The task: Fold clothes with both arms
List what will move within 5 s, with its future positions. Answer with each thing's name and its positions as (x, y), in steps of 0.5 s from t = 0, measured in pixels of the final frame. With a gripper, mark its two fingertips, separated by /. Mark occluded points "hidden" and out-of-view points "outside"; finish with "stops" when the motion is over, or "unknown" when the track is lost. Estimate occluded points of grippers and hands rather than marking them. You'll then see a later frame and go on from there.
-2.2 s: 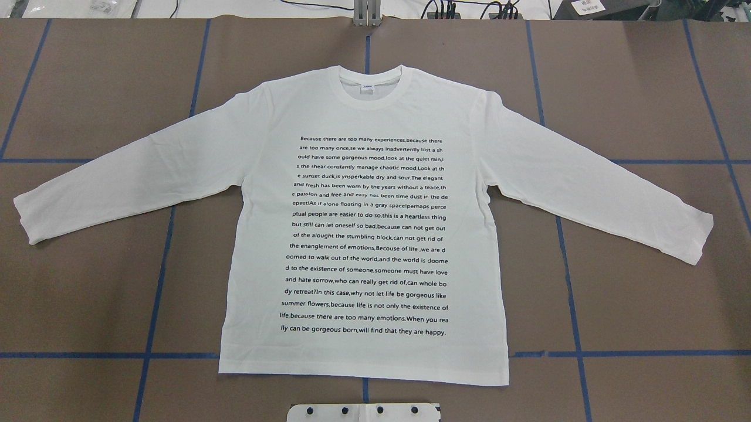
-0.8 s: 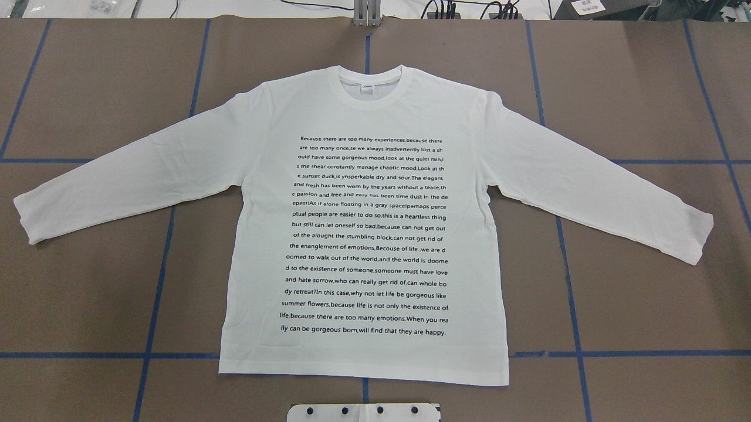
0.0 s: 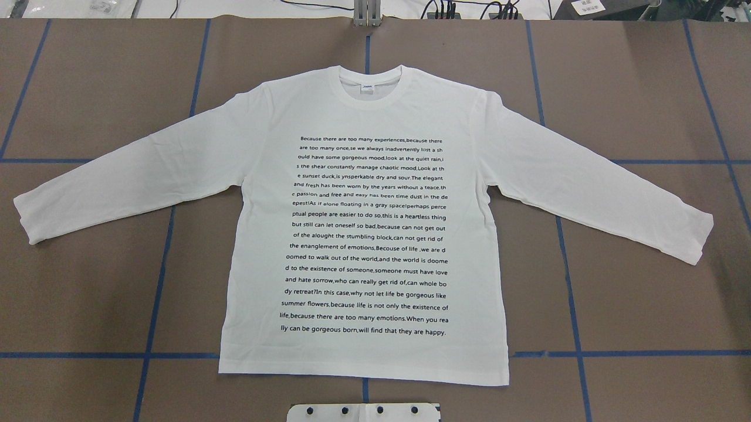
white long-sleeve shirt: (365, 219) (365, 219) (365, 219) (365, 219) (365, 219) (365, 219) (365, 219) (365, 219) (365, 219) (360, 219) (350, 218)
robot's right gripper: outside (714, 207)/outside (690, 212)/(728, 206) (686, 224)/(719, 219) (685, 227)/(713, 223) (685, 220)/(699, 219) (688, 219)/(699, 218) (692, 223)/(703, 221) (697, 222)/(698, 222) (657, 192)/(658, 192) (556, 126)/(557, 126)

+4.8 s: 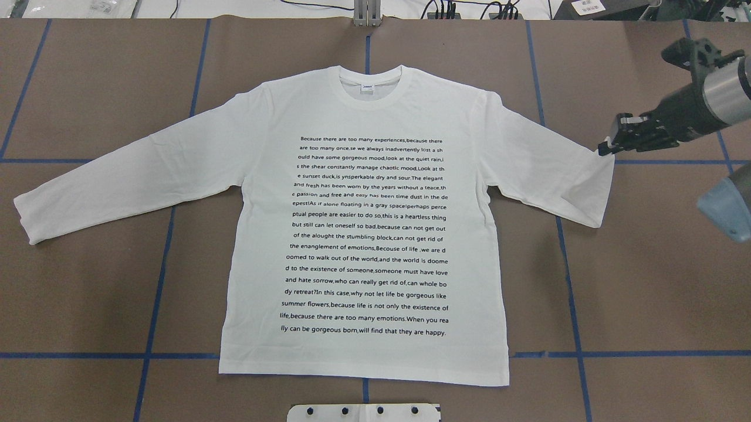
white long-sleeve shirt: (353, 218) (343, 219) (334, 220) stops
robot's left gripper: outside outside outside outside outside outside outside outside outside/(40, 196) outside/(38, 211) (7, 223)/(45, 216)
robot's right gripper: (599, 152)/(600, 152) (469, 98)/(470, 99) (344, 91)/(345, 92) (314, 138)/(316, 138) (282, 133)/(283, 133) (233, 121)/(254, 123) (223, 120)/(273, 124) (295, 123)/(345, 126) (414, 129)/(466, 126) (493, 148)/(545, 142) (505, 153)/(557, 146)

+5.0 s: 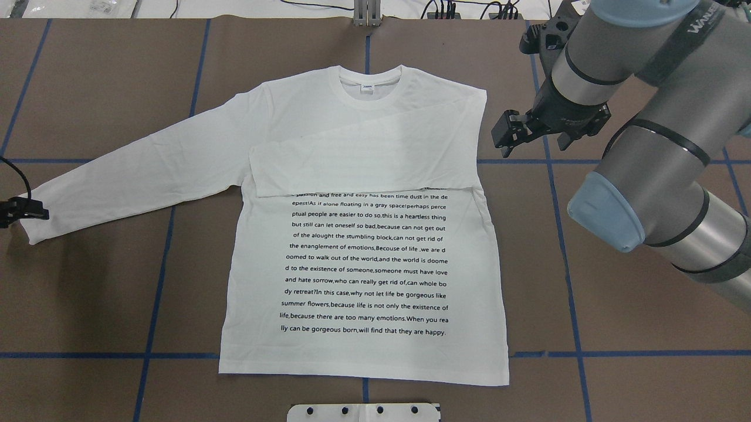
white long-sleeve shirt: (332, 220) (332, 220) (332, 220) (335, 220) (340, 221) (350, 223) (358, 225) (363, 228) stops
robot's left gripper: (6, 223)/(45, 216) (12, 223)/(44, 217) (23, 221)/(36, 218) (36, 214)/(37, 214) (83, 189)/(83, 189) (207, 129)/(208, 129) (333, 61)/(334, 60) (405, 74)/(406, 74) (415, 110)/(415, 110) (433, 152)/(434, 152) (440, 166)/(442, 166)
robot's right gripper: (505, 153)/(557, 146) (504, 154)/(556, 147) (503, 153)/(555, 146) (506, 152)/(558, 145) (537, 163)/(589, 155) (582, 174)/(633, 165) (617, 181)/(665, 176) stops

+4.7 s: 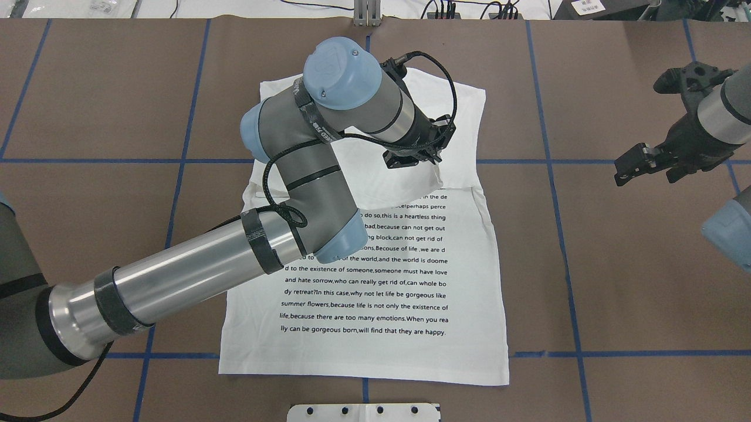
robot's left gripper: (435, 159)/(436, 158) (438, 170)/(449, 164) (408, 179)/(448, 161) (327, 197)/(373, 187) (235, 212)/(283, 210) (200, 226)/(248, 228) (199, 228)/(247, 231) (200, 230)/(247, 232) (203, 228)/(250, 231) stops
robot's right gripper: (618, 182)/(666, 178) (618, 182)/(666, 178) (615, 179)/(663, 176) (564, 198)/(610, 202) (502, 278)/(550, 284) (477, 333)/(525, 339) (475, 353)/(521, 357) (477, 360)/(522, 364) (479, 368)/(519, 371) (485, 374)/(512, 376) (487, 374)/(514, 376)

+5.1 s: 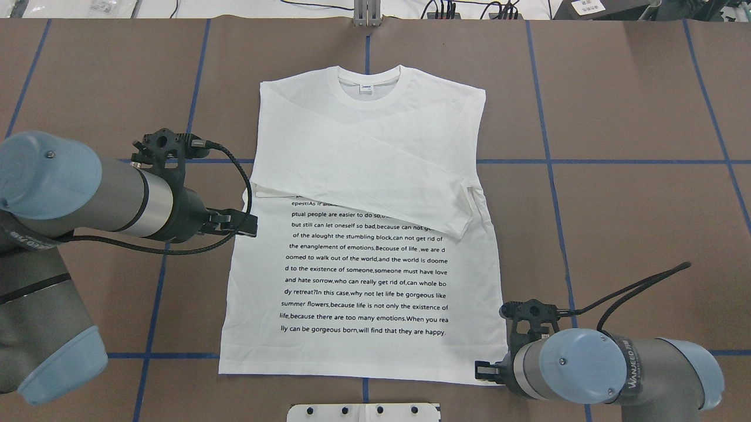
robot's left gripper: (206, 228)/(254, 231) (207, 228)/(254, 231) (206, 229)/(254, 231) (198, 245)/(245, 242) (205, 308)/(251, 296) (210, 353)/(253, 339) (208, 371)/(251, 359) (214, 373)/(249, 364) (225, 371)/(241, 366) stops
robot's right gripper: (487, 374)/(514, 376) (497, 376)/(505, 377) (500, 377)/(502, 377) (495, 363)/(496, 363) (487, 350)/(488, 350) (479, 344)/(480, 344) (473, 342)/(474, 342) (474, 336)/(475, 337) (478, 333)/(479, 333) stops

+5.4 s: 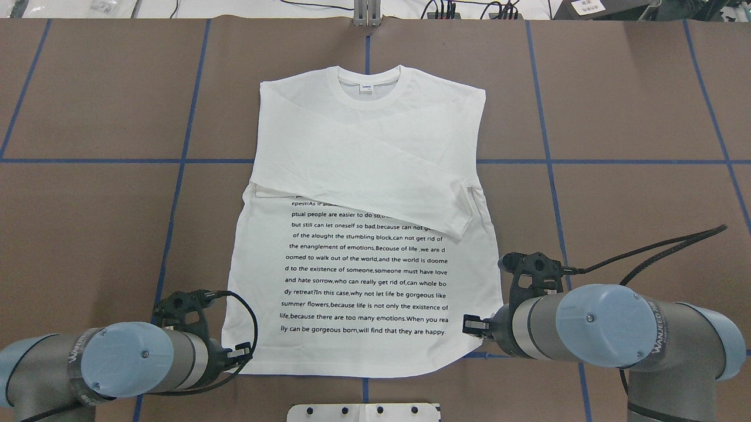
white long-sleeve shirt: (366, 230) (366, 230) (365, 230) (363, 247) (367, 276) (365, 271) (365, 231) (368, 202) (365, 194) (366, 189) (365, 185)
robot's left gripper: (225, 364)/(239, 360) (234, 362)/(236, 362) (234, 365)/(236, 365) (224, 385)/(226, 385) (209, 419)/(211, 418) (205, 411)/(207, 410) (213, 307)/(215, 306) (222, 207)/(224, 206) (225, 166)/(226, 165) (236, 141)/(238, 140) (234, 132)/(235, 132)
robot's right gripper: (480, 331)/(481, 331) (478, 329)/(479, 329) (494, 322)/(495, 322) (520, 343)/(521, 343) (545, 386)/(546, 386) (542, 350)/(544, 350) (530, 246)/(531, 247) (520, 155)/(521, 156) (502, 120)/(503, 121) (490, 105)/(491, 106) (492, 106)/(493, 106)

